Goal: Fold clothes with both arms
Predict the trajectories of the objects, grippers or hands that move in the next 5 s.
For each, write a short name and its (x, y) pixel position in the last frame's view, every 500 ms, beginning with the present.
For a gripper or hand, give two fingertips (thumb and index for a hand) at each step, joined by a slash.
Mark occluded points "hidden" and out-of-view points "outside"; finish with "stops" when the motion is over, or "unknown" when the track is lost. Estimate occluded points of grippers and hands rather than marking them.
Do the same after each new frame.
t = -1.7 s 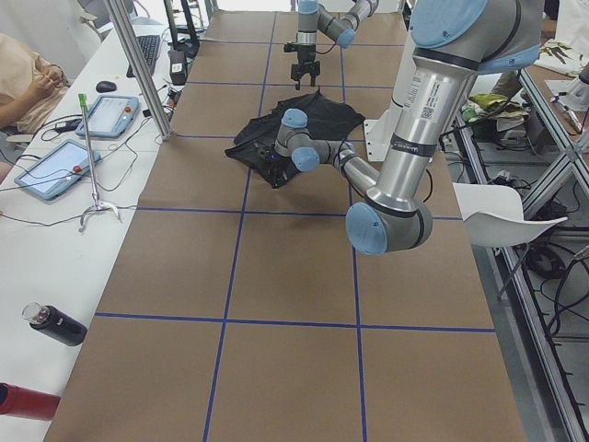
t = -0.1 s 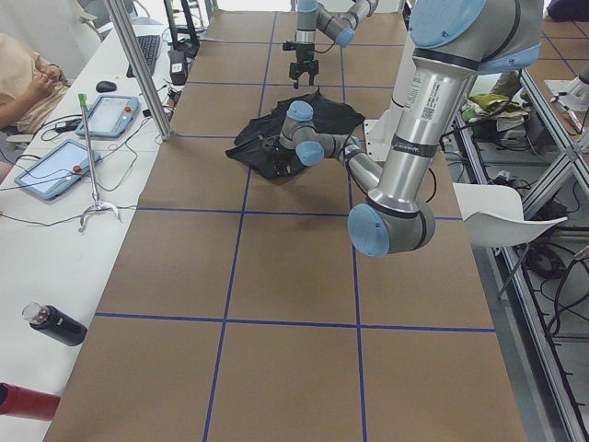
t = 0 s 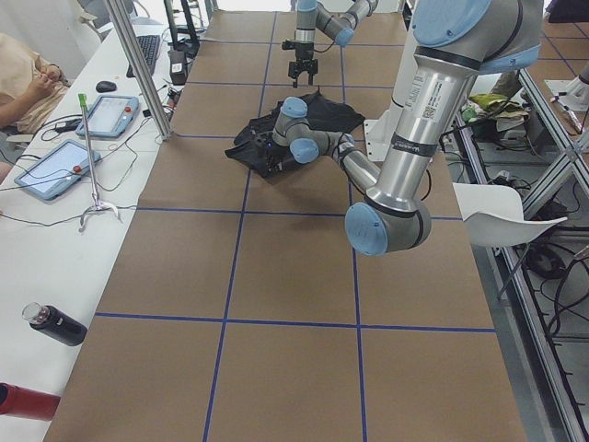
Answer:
black shirt: (294, 134) (281, 135) (267, 137) (256, 139) stops
robot's left gripper: (270, 172)/(269, 172) (224, 161)/(224, 160) (197, 145)/(197, 144) (190, 138)/(190, 138) (182, 147)/(182, 134) (193, 148)/(192, 127) (224, 138)/(223, 114) (236, 132)/(233, 108) (239, 140)/(235, 115) stops
robot's right gripper: (296, 87)/(310, 84) (294, 85)/(308, 82) (290, 83)/(305, 81) (286, 82)/(300, 81) (289, 89)/(302, 88) (305, 105)/(316, 101) (317, 113)/(318, 104) (319, 122)/(314, 110) (320, 123)/(315, 116) (319, 120)/(318, 120) (319, 110)/(319, 110)

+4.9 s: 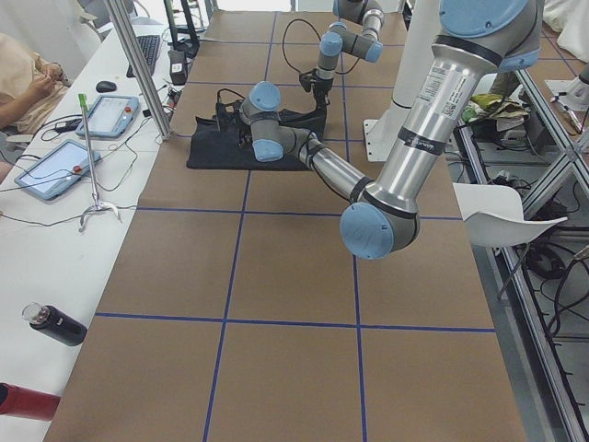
robot's right gripper: (318, 110)/(318, 110) (326, 111)/(326, 111) (323, 111)/(323, 108) (321, 113)/(323, 102) (320, 115)/(321, 105) (320, 114)/(319, 105) (319, 104)/(317, 95) (311, 107)/(310, 97) (305, 115)/(303, 104) (300, 115)/(298, 104) (296, 110)/(294, 99)

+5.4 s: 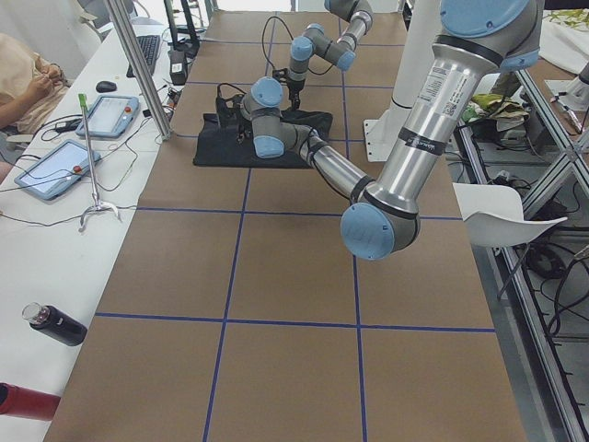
robot's right gripper: (294, 109)/(291, 98) (291, 117)/(289, 105) (293, 119)/(291, 108) (294, 119)/(292, 108) (294, 115)/(291, 104) (293, 103)/(289, 93) (286, 110)/(283, 98) (279, 120)/(277, 109) (277, 116)/(274, 105) (274, 103)/(271, 92) (270, 103)/(268, 92)

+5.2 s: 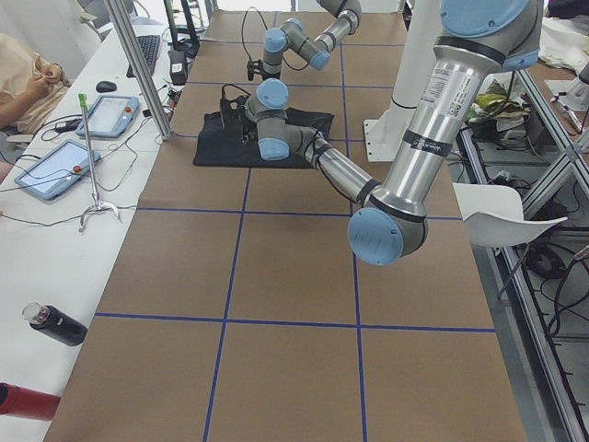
person's hand: (44, 79)/(51, 85) (43, 75)/(49, 81) (44, 76)/(52, 82) (46, 76)/(54, 83) (45, 76)/(52, 83) (44, 75)/(51, 82) (45, 73)/(53, 80) (45, 71)/(54, 79) (45, 71)/(53, 80) (44, 72)/(53, 81) (49, 67)/(57, 76)
robot's right gripper: (269, 104)/(269, 93) (275, 102)/(281, 94) (288, 109)/(299, 105) (302, 109)/(316, 106) (311, 112)/(325, 109) (313, 113)/(327, 110) (313, 114)/(326, 111) (310, 115)/(323, 111) (311, 116)/(320, 113) stops

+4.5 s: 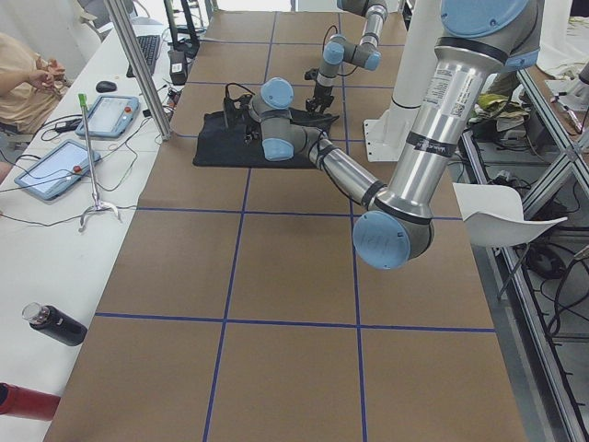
person's hand: (44, 72)/(52, 81) (49, 67)/(57, 76) (50, 69)/(58, 77) (50, 72)/(57, 79) (50, 75)/(57, 81) (48, 76)/(55, 81) (45, 76)/(52, 81) (42, 72)/(50, 78) (40, 69)/(48, 75) (38, 65)/(46, 71) (35, 62)/(44, 68)
robot's left gripper: (244, 138)/(240, 113) (244, 138)/(240, 113) (244, 138)/(240, 113) (245, 137)/(240, 112) (251, 129)/(244, 103) (285, 130)/(276, 107) (307, 140)/(297, 119) (324, 151)/(313, 131) (333, 159)/(323, 142) (333, 160)/(325, 147) (335, 162)/(328, 151)
robot's right gripper: (311, 116)/(320, 113) (312, 114)/(316, 113) (314, 113)/(315, 113) (313, 108)/(314, 108) (314, 106)/(315, 106) (318, 103)/(319, 103) stops

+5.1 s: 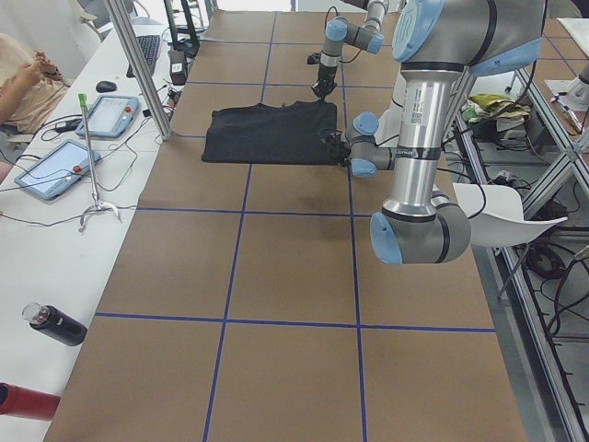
black shirt: (271, 134) (271, 134) (271, 134) (271, 134) (271, 134) (271, 134) (273, 133) (278, 131) (284, 129) (282, 127) (275, 126)
person's hand: (35, 62)/(43, 67) (35, 62)/(43, 68) (36, 64)/(43, 70) (38, 67)/(45, 73) (40, 71)/(47, 77) stops
robot's left gripper: (335, 162)/(328, 151) (334, 162)/(329, 153) (333, 161)/(330, 155) (335, 164)/(329, 153) (335, 163)/(330, 155) (337, 163)/(332, 156) (338, 162)/(335, 158) (338, 153)/(338, 153) (343, 142)/(343, 142) (345, 123)/(344, 122) (302, 113)/(302, 112)
robot's right gripper: (320, 102)/(321, 102) (320, 102)/(321, 102) (320, 103)/(321, 102) (320, 103)/(321, 102) (320, 103)/(321, 102) (320, 103)/(321, 102) (320, 103)/(321, 102) (320, 102)/(321, 102) (325, 93)/(325, 93) (330, 82)/(331, 82) (307, 76)/(308, 76)

